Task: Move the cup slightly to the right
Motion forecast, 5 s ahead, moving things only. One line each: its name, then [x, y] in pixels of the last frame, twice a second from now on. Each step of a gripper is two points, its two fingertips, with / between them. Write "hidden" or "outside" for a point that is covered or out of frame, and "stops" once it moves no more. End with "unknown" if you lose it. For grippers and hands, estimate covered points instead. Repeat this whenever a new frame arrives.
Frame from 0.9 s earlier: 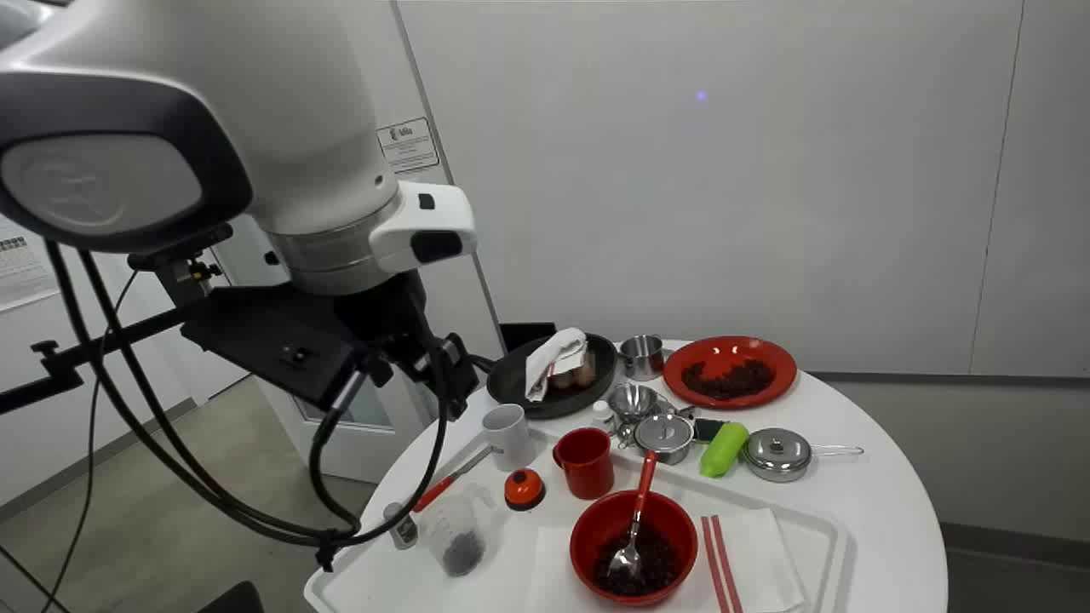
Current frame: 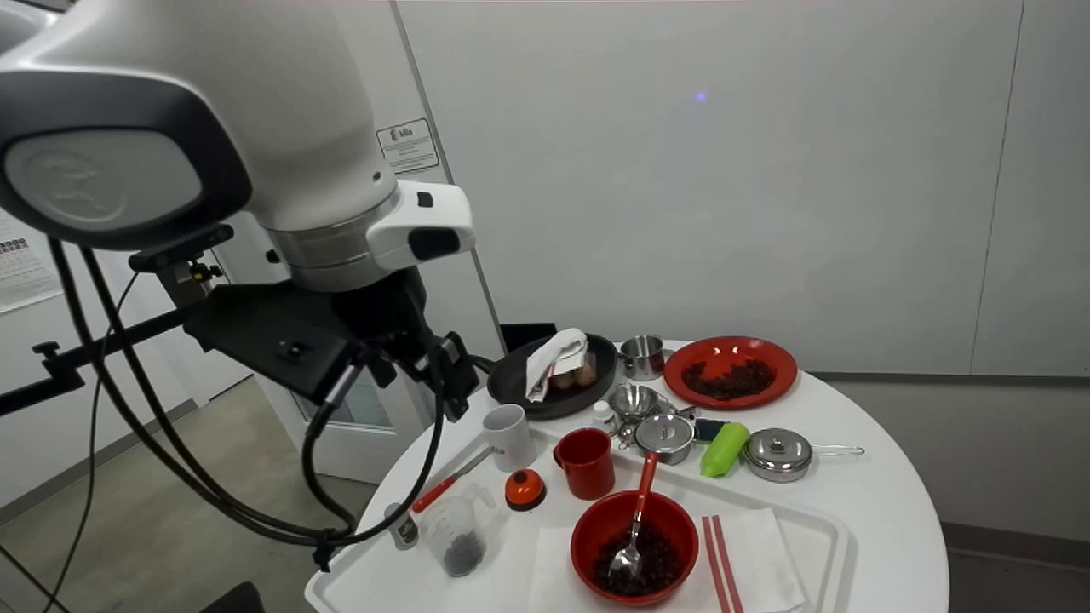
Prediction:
clear plastic cup with dark contents: [455, 535] [455, 535] [455, 535] [455, 535] [455, 535] [455, 535] [455, 535] [455, 535] [452, 535] [453, 533] [470, 510]
gripper: [458, 419]/[393, 387] [457, 437]/[402, 411] [469, 469]/[419, 453] [499, 483]/[454, 470] [506, 501]/[467, 485] [490, 507]/[451, 491] [482, 508]/[442, 493] [484, 504]/[450, 493] [474, 506]/[462, 502] [478, 503]/[466, 499] [502, 474]/[489, 468]

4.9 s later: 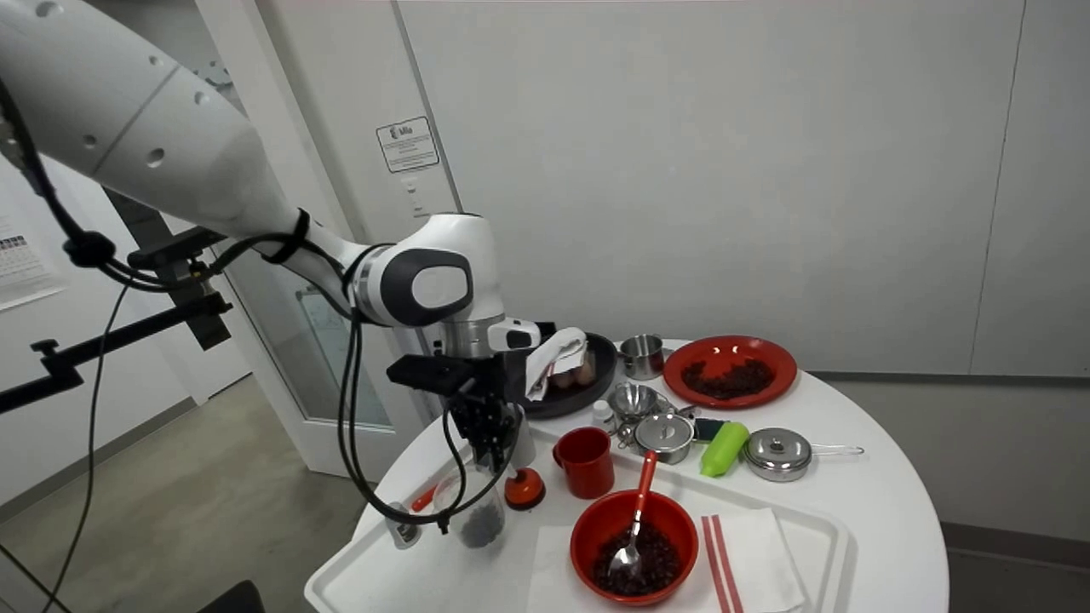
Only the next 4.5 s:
clear plastic cup with dark contents: [470, 507] [472, 527] [484, 553] [498, 581] [509, 605] stops
gripper: [499, 475]/[486, 471] [510, 496]/[498, 488] [536, 552]/[527, 536] outside/[564, 600] outside/[546, 601] outside/[542, 609] outside/[539, 601] outside/[541, 551] [540, 514]/[510, 471] [514, 453]/[478, 426]

